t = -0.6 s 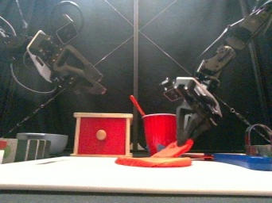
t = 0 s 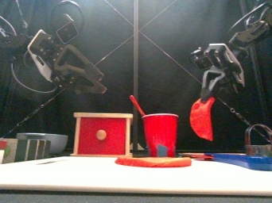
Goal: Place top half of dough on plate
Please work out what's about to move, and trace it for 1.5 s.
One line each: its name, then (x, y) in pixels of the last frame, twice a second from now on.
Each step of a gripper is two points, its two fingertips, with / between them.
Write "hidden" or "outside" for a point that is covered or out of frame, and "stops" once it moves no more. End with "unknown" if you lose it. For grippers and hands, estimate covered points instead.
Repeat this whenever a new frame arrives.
orange dough half: (202, 118) (207, 138) (202, 139) (197, 141)
left gripper: (106, 90)/(103, 75) (106, 90)/(104, 76) (106, 95)/(103, 81) (106, 99)/(103, 85)
right gripper: (203, 103)/(208, 100) (207, 127)/(210, 124) (203, 129)/(207, 126) (199, 131)/(203, 128)

